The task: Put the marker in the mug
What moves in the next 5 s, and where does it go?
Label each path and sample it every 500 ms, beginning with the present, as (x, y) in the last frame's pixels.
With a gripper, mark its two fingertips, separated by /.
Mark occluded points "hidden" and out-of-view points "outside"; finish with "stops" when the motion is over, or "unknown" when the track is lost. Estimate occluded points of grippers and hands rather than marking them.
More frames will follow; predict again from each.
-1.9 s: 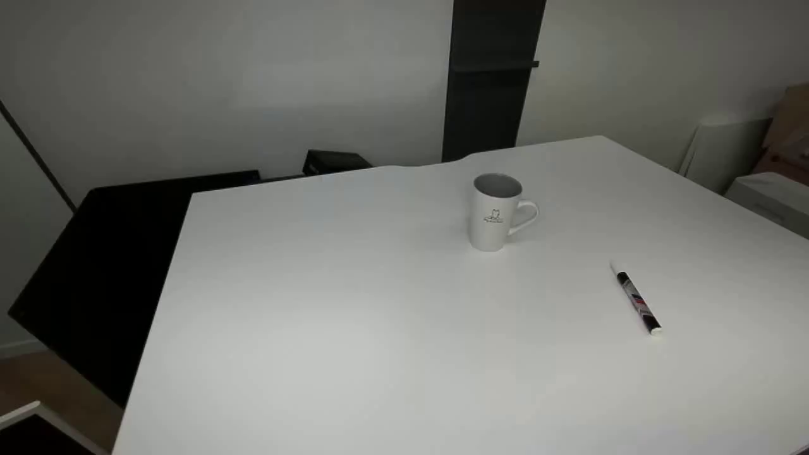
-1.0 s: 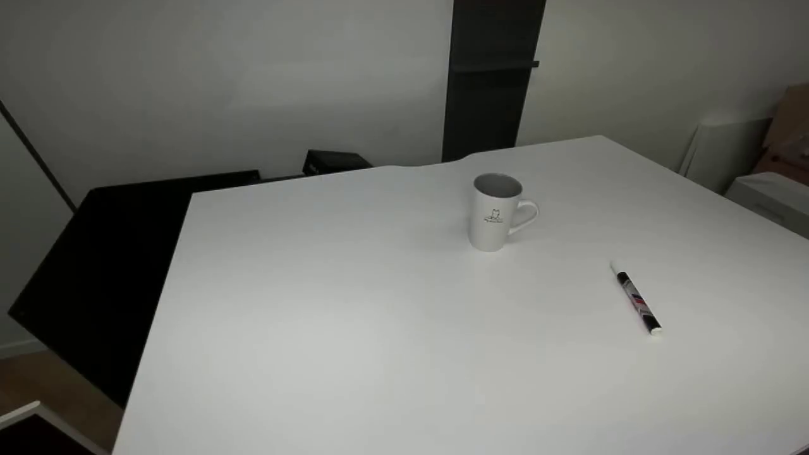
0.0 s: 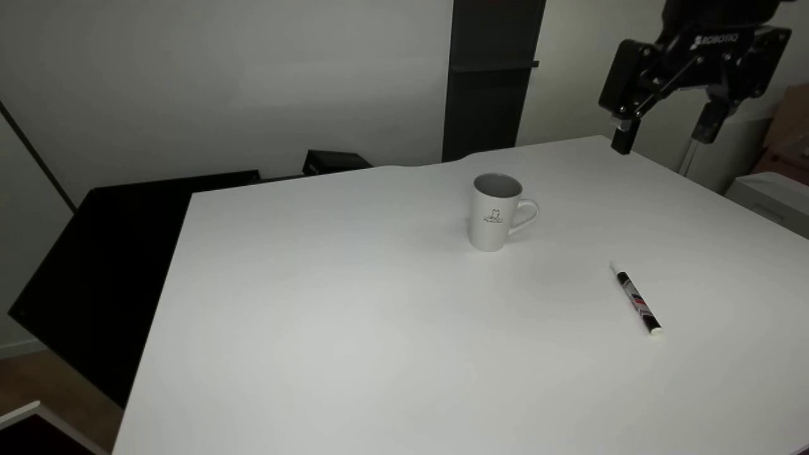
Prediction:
gripper: (697, 138)/(622, 148) (719, 203)/(647, 206) (728, 236)/(658, 236) (722, 239)/(654, 239) (695, 267)/(632, 265) (696, 289)/(634, 288) (696, 309)/(634, 306) (676, 311)/(634, 309) (670, 314)/(617, 310) (675, 320)/(616, 316) (661, 320)/(623, 318)

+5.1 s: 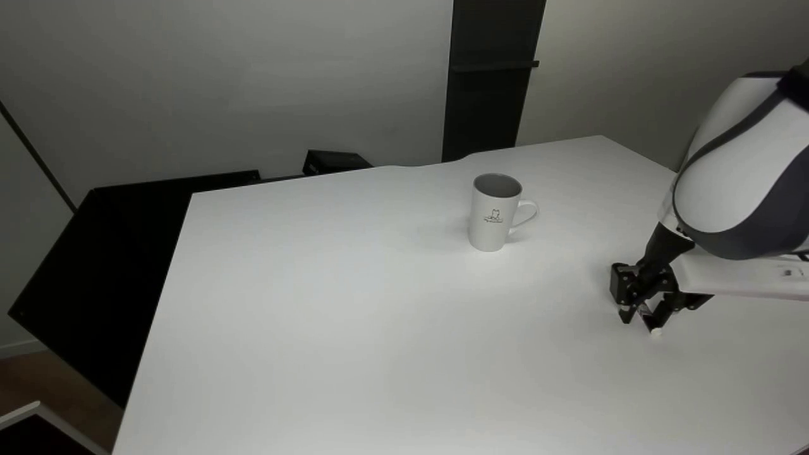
black and white marker: (636, 298) (664, 294) (667, 261) (666, 200) (664, 148) (597, 143) (530, 137) (503, 158) (502, 177) (495, 198) (490, 210)
gripper: (659, 319)/(624, 316) (681, 310)/(662, 310) (680, 274)/(659, 274) (689, 207)/(663, 204) (678, 149)/(655, 142) (591, 132)/(578, 122) (527, 133)/(517, 122) (501, 156)/(492, 145) (499, 172)/(490, 160) (508, 187)/(487, 161) (579, 147)/(519, 113)

